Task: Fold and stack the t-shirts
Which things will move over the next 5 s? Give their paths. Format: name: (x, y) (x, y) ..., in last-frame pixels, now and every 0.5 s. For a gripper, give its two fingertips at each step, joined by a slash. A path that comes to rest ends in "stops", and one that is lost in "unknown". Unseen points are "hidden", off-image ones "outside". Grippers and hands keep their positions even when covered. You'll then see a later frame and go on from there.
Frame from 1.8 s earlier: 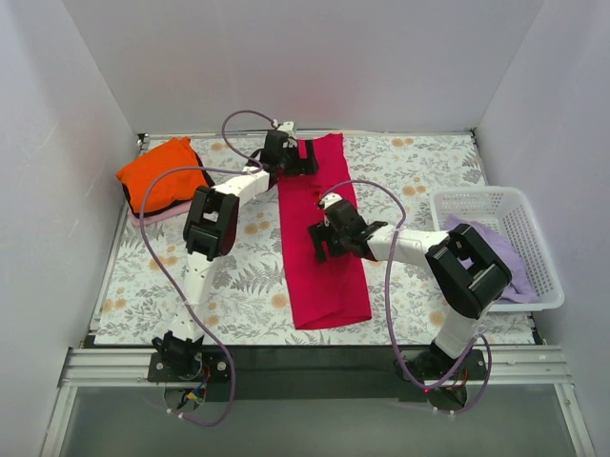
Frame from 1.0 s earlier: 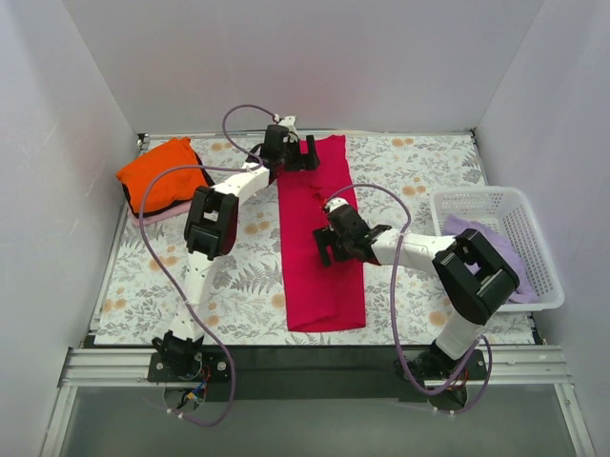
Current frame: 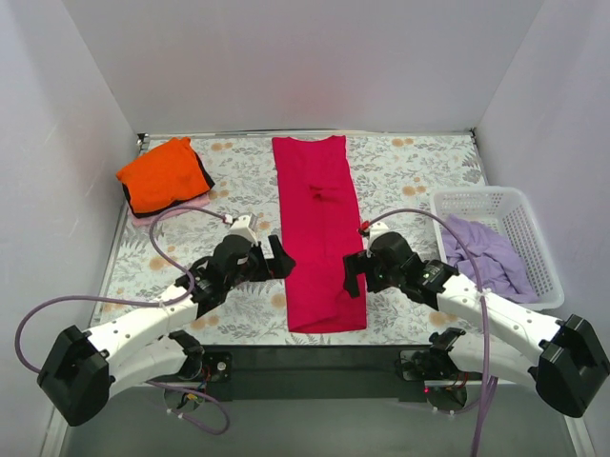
crimson t-shirt: (319, 235) (319, 235) (319, 235) (319, 235) (319, 235) (319, 232) (318, 225) (317, 215) (317, 206) (317, 200) (317, 196)
robot's left gripper: (267, 264)/(294, 262) (278, 313)/(302, 311) (286, 321)/(305, 318) (293, 328)/(305, 326) (296, 331)/(296, 331) (297, 325)/(297, 325) (297, 306)/(297, 306) (298, 273)/(298, 273) (296, 238)/(296, 238) (293, 217)/(293, 217) (291, 206)/(294, 206)
robot's right gripper: (345, 285)/(371, 275) (349, 323)/(373, 313) (353, 325)/(373, 319) (354, 325)/(366, 321) (359, 324)/(359, 324) (359, 317)/(359, 317) (354, 294)/(354, 294) (351, 272)/(351, 272) (348, 236)/(348, 236) (346, 214)/(346, 214) (344, 202)/(347, 201)

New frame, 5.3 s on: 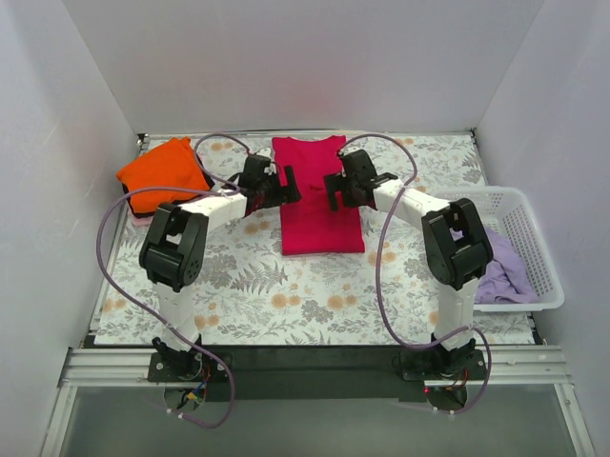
crimson t-shirt: (317, 196) (317, 196) (317, 196) (317, 196) (317, 196) (317, 197) (315, 208) (315, 232) (316, 230) (314, 212) (316, 208)
robot's left gripper: (277, 201)/(301, 196) (270, 220)/(292, 215) (270, 239)/(292, 234) (278, 251)/(297, 247) (286, 251)/(298, 248) (289, 253)/(296, 252) (294, 261)/(294, 261) (286, 289)/(286, 289) (287, 295)/(287, 295) (294, 241)/(294, 241) (288, 215)/(288, 215)
robot's right gripper: (334, 204)/(361, 198) (343, 219)/(369, 213) (350, 240)/(375, 236) (349, 251)/(368, 248) (348, 250)/(361, 248) (351, 249)/(358, 248) (355, 255)/(355, 255) (356, 288)/(356, 288) (360, 292)/(360, 292) (349, 234)/(349, 234) (348, 205)/(348, 205)

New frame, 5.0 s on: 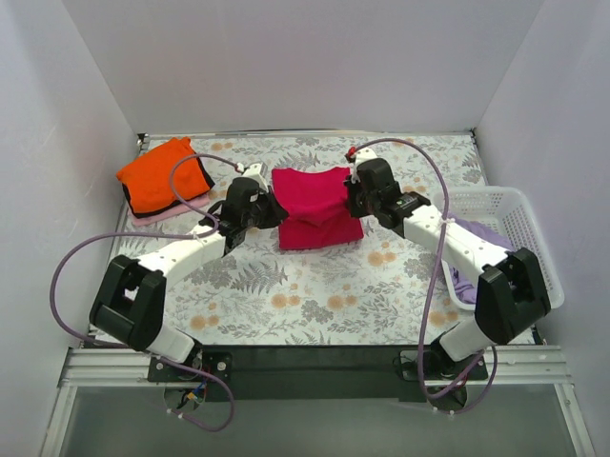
crimson t-shirt: (316, 208) (316, 206) (316, 203) (316, 202) (316, 202) (316, 202) (316, 202) (316, 202) (320, 202) (324, 202) (328, 202)
robot's left gripper: (288, 213)/(288, 213) (284, 199)/(284, 199) (284, 190)/(284, 190) (280, 191)/(285, 190) (266, 167)/(287, 162) (266, 210)/(286, 206) (271, 220)/(290, 213) (277, 214)/(294, 206) (292, 209)/(307, 202) (304, 210)/(316, 205) (314, 209)/(325, 205)
robot's right gripper: (348, 204)/(348, 204) (344, 187)/(344, 187) (344, 177)/(344, 177) (339, 179)/(341, 179) (330, 166)/(355, 161) (336, 211)/(359, 206) (335, 213)/(358, 208) (335, 214)/(357, 209) (333, 215)/(355, 210) stops

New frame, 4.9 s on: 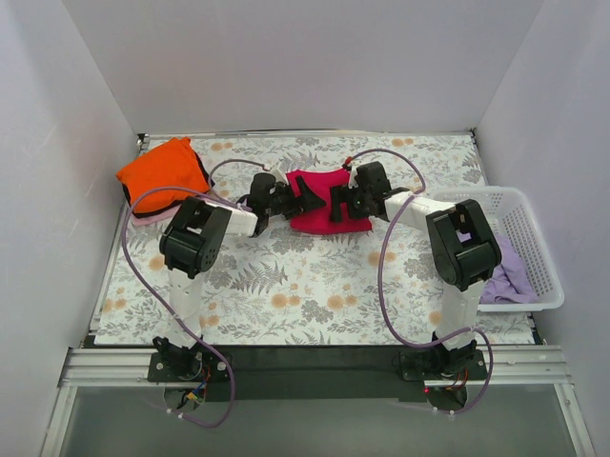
crimson t-shirt: (328, 202) (329, 202) (305, 195) (272, 187) (236, 167) (198, 133) (181, 134) (175, 146) (169, 159) (168, 172) (165, 178)
robot's left gripper: (313, 210)/(326, 205) (320, 211)/(320, 211) (292, 202)/(293, 202) (254, 185)/(255, 184) (223, 156)/(224, 156) (187, 119)/(188, 118) (167, 120)/(168, 119) (165, 147)/(166, 146) (148, 152)/(149, 151) (149, 185)/(150, 184) (133, 199)/(155, 178)
robot's right gripper: (331, 217)/(353, 212) (331, 217)/(353, 212) (336, 220)/(359, 214) (337, 229)/(359, 223) (335, 229)/(357, 222) (335, 230)/(356, 224) (333, 231)/(354, 224) (331, 233)/(351, 226) (329, 233)/(350, 227) (328, 234)/(349, 227) (328, 226)/(349, 219)

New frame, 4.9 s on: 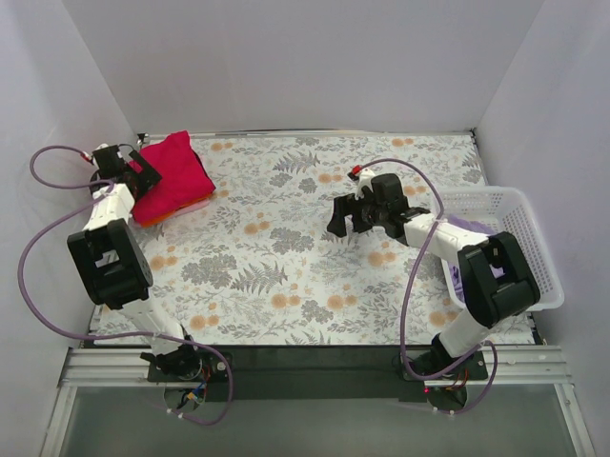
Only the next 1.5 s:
robot's left gripper: (134, 199)/(156, 179) (112, 182)/(135, 157) (175, 205)/(203, 189) (205, 207)/(235, 198)
robot's right gripper: (328, 227)/(349, 220) (331, 226)/(352, 218) (341, 215)/(366, 205) (360, 212)/(390, 204)

